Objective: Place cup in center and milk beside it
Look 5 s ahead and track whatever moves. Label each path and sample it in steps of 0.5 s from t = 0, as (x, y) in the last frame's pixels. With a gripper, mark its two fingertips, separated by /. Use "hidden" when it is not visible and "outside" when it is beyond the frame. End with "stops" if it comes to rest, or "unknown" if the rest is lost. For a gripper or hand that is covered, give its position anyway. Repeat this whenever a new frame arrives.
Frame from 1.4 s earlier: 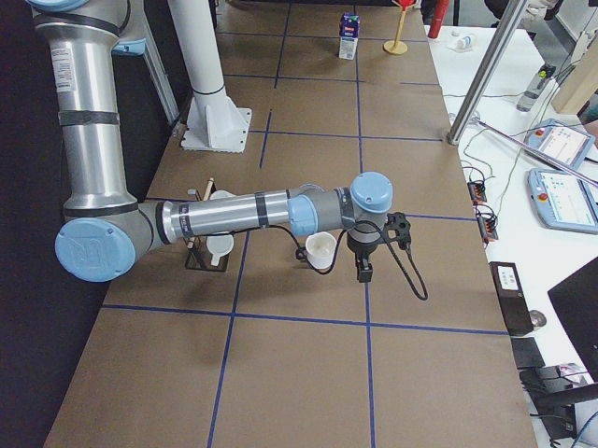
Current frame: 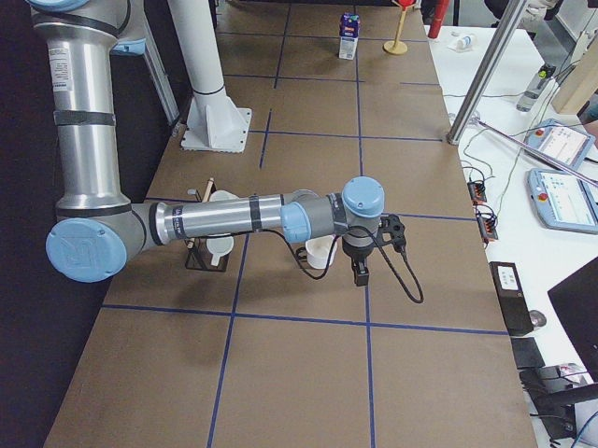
white mug with dark handle: (320, 251) (320, 251) (320, 251) (320, 251) (328, 228) (337, 203) (344, 165) (350, 120) (348, 121) (345, 125) (343, 130)
robot's right gripper: (352, 251)/(358, 281) (349, 251)/(356, 280) (342, 247)/(346, 275) (328, 242)/(329, 268) (323, 252)/(324, 266) (333, 233)/(333, 235) (347, 149)/(347, 151) (348, 121)/(348, 122) (343, 125)/(342, 126) (342, 128)/(342, 130) (352, 119)/(347, 134)

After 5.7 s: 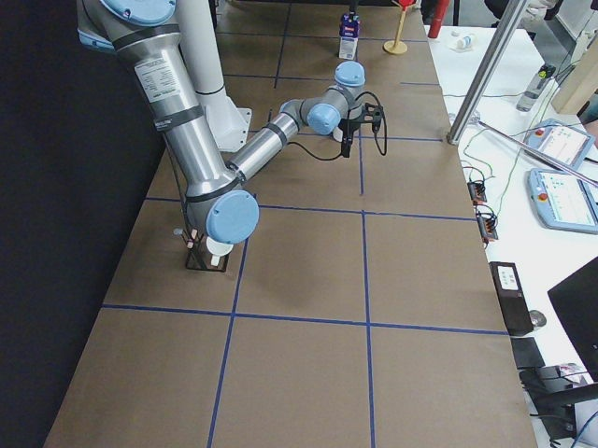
blue and white milk carton: (349, 36) (349, 36) (349, 36) (352, 53) (356, 75) (356, 92) (351, 102) (349, 107) stops
robot's left gripper: (352, 11)/(349, 19) (352, 17)/(349, 26) (349, 21)/(346, 29) (353, 22)/(352, 26) (358, 52)/(359, 56) (352, 82)/(353, 86) (345, 91)/(346, 96) (346, 84)/(347, 95) (350, 56)/(352, 65) (353, 31)/(352, 40) (356, 3)/(351, 12)
robot's right gripper: (350, 136)/(347, 156) (350, 137)/(346, 157) (350, 137)/(346, 157) (363, 149)/(359, 170) (369, 173)/(367, 197) (367, 178)/(365, 203) (367, 179)/(365, 204) (367, 180)/(365, 204) (367, 180)/(365, 205) (373, 186)/(371, 212) (380, 213)/(381, 243)

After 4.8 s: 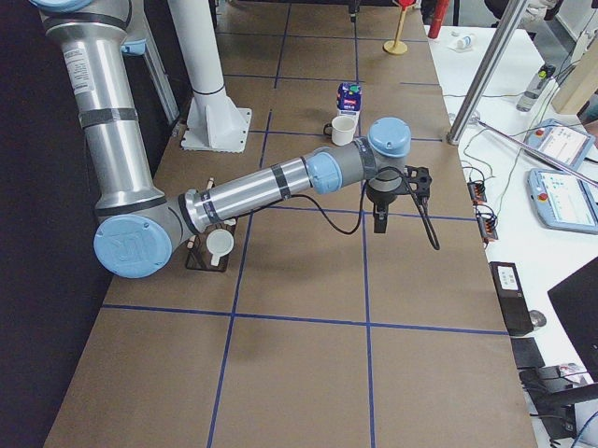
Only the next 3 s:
robot's left gripper: (356, 14)/(352, 23) outside stops
robot's right gripper: (379, 201)/(379, 229) (378, 231)/(383, 263) (377, 235)/(382, 267) (377, 227)/(383, 258) (373, 220)/(380, 250) stops

